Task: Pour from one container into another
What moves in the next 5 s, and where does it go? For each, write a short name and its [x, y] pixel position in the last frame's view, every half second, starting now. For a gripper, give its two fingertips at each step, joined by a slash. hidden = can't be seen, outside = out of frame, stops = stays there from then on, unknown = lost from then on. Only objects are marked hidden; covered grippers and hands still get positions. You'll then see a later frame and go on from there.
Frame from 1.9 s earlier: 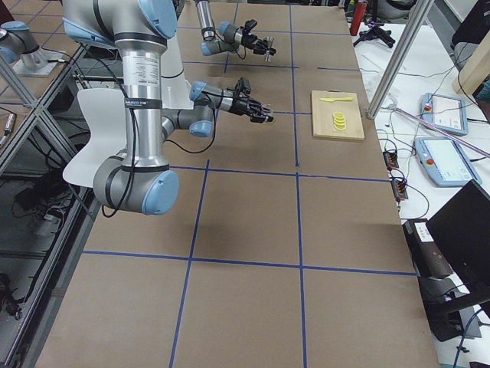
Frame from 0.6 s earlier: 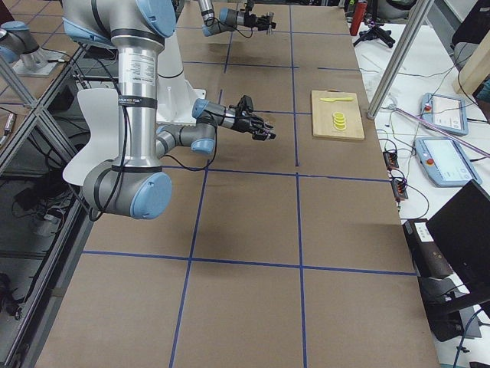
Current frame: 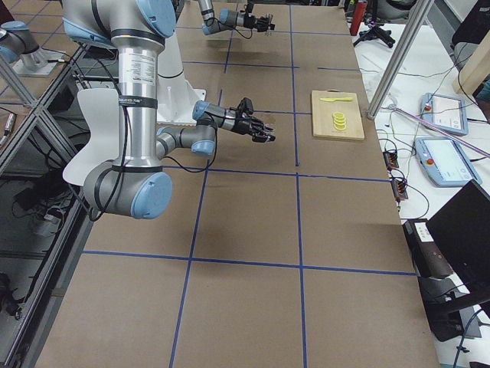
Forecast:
steel jigger: [269, 25] [268, 29] [266, 34] [265, 37] [263, 41] stops
robot's left gripper: [274, 31]/[274, 33] [273, 37]/[272, 39] [271, 41]/[270, 43] [270, 43]/[270, 45] [269, 46]/[268, 48] [268, 48]/[268, 50] [268, 49]/[268, 51] [268, 49]/[267, 51] [267, 45]/[265, 53] stops

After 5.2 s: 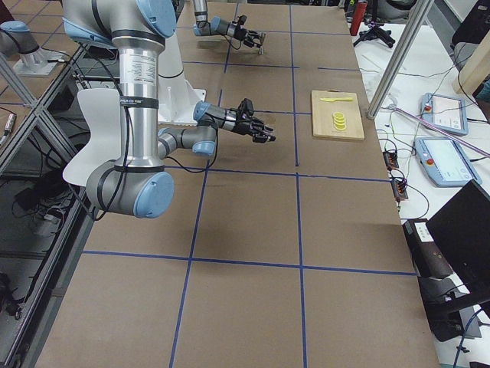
small clear glass cup: [269, 132] [269, 132] [269, 132] [269, 132] [269, 131] [269, 133] [268, 134] [266, 139] [262, 148] [259, 153] [256, 158]
robot's left gripper: [263, 44]/[260, 50] [257, 45]/[253, 52] [251, 45]/[247, 51] [253, 35]/[249, 41] [255, 28]/[252, 34] [262, 20]/[259, 26] [271, 16]/[269, 23] [285, 14]/[282, 23] [296, 9]/[294, 18] [301, 5]/[298, 14] [299, 7]/[296, 15]
robot's right gripper: [274, 132]/[276, 139] [274, 132]/[276, 139] [274, 132]/[276, 139] [274, 132]/[276, 139] [274, 132]/[276, 139] [274, 132]/[276, 139] [273, 134]/[275, 141] [271, 139]/[273, 146] [267, 147]/[268, 155] [262, 151]/[263, 159] [261, 158]/[261, 166]

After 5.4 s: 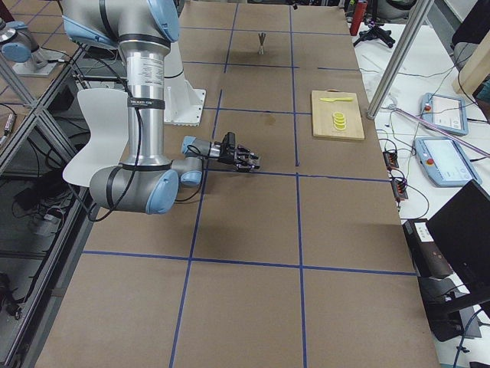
robot's left gripper: [298, 7]/[295, 14] [299, 6]/[296, 13] [299, 6]/[296, 13] [299, 6]/[296, 12] [299, 5]/[296, 12] [298, 6]/[295, 12] [296, 7]/[294, 14] [296, 9]/[294, 15] [293, 9]/[292, 15] [292, 3]/[291, 10] [284, 0]/[283, 6]
robot's right gripper: [259, 160]/[260, 167] [259, 160]/[259, 168] [257, 158]/[258, 169] [254, 155]/[255, 169] [249, 155]/[250, 169] [239, 156]/[241, 171] [232, 165]/[236, 181] [236, 171]/[239, 188] [255, 183]/[260, 201] [281, 194]/[290, 212] [285, 208]/[297, 230]

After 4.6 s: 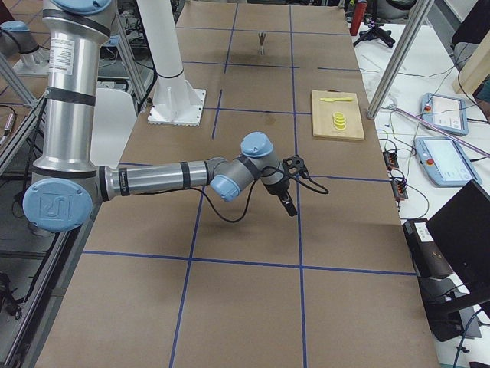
robot's left gripper: [292, 2]/[290, 9] outside/[280, 6] [272, 0]/[268, 7] outside/[275, 0] stops
robot's right gripper: [284, 197]/[294, 215] [284, 208]/[295, 230] [278, 215]/[286, 240] [273, 227]/[279, 253] [273, 228]/[280, 254] [271, 230]/[277, 256] [267, 235]/[273, 262] [277, 238]/[281, 264] [271, 244]/[278, 270] [269, 241]/[275, 267] [268, 241]/[274, 267]

